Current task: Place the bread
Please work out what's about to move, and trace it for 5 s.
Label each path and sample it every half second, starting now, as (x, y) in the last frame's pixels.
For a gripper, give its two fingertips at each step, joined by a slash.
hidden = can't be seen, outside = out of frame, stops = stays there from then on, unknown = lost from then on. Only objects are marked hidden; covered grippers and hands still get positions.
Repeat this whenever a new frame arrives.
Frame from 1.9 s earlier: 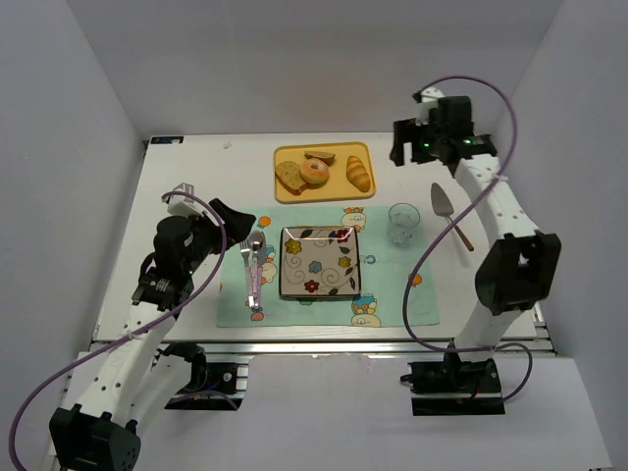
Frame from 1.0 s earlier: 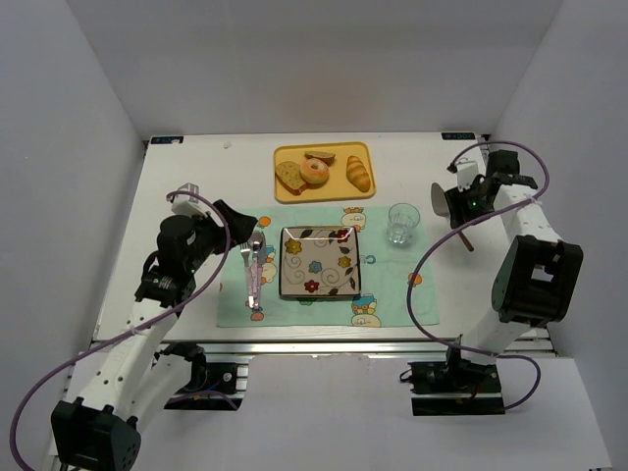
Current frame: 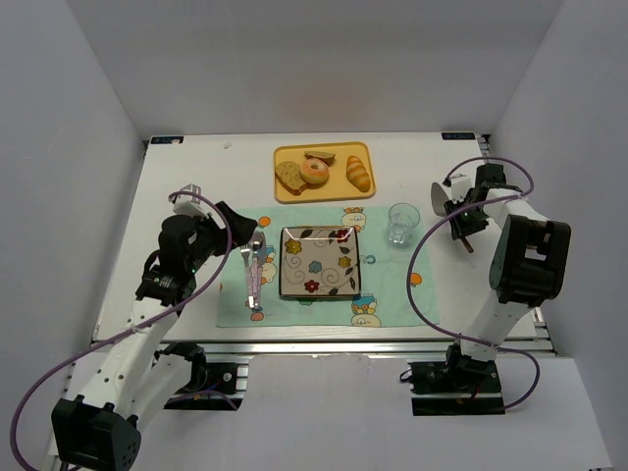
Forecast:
metal cake server with wooden handle: (449, 214) (449, 214) (449, 214) (449, 214) (449, 214) (449, 214) (449, 210) (455, 183) (446, 156) (385, 160) (358, 189)
robot's right gripper: (454, 238)/(463, 235) (454, 243)/(462, 241) (453, 240)/(464, 237) (455, 234)/(464, 233) (455, 234)/(464, 233) (457, 234)/(462, 233) (457, 234)/(461, 233) (463, 204)/(467, 204) (456, 174)/(460, 173) (397, 172)/(400, 169) (366, 207)/(368, 205)

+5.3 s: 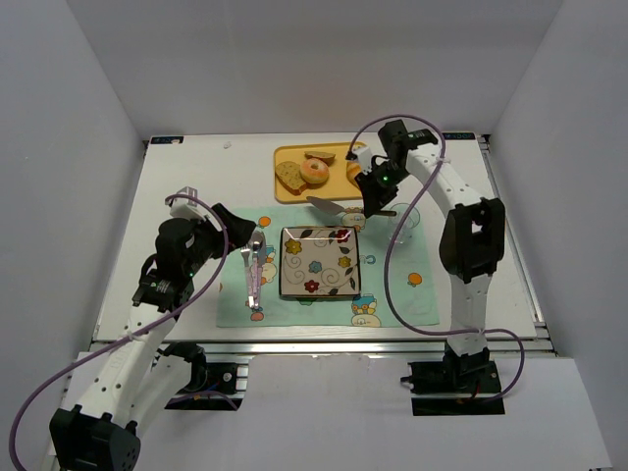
metal cake server with wooden handle: (346, 208) (344, 208) (342, 204) (344, 195) (346, 192) (346, 187) (343, 184) (339, 181) stops
robot's right gripper: (365, 216)/(367, 214) (360, 213)/(363, 211) (361, 212)/(363, 210) (360, 201)/(363, 199) (361, 201)/(364, 199) (360, 196)/(363, 195) (356, 193)/(359, 191) (354, 187)/(357, 186) (352, 186)/(355, 185) (351, 194)/(354, 192) (353, 189)/(356, 187)

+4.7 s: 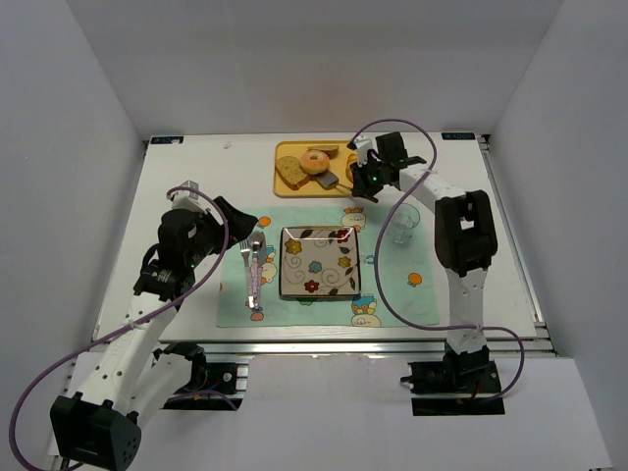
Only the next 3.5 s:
metal cake server with wooden handle: (339, 184) (338, 180) (343, 182) (351, 226) (358, 251) (367, 232) (401, 182) (449, 202)
round bagel: (315, 162) (313, 160) (316, 162) (318, 213) (319, 253) stops
robot's right gripper: (353, 193)/(356, 192) (354, 189)/(356, 187) (362, 193)/(364, 190) (378, 244)/(380, 240) (380, 266)/(380, 261) (396, 240)/(397, 236) (413, 203)/(417, 200) (459, 213)/(463, 212)

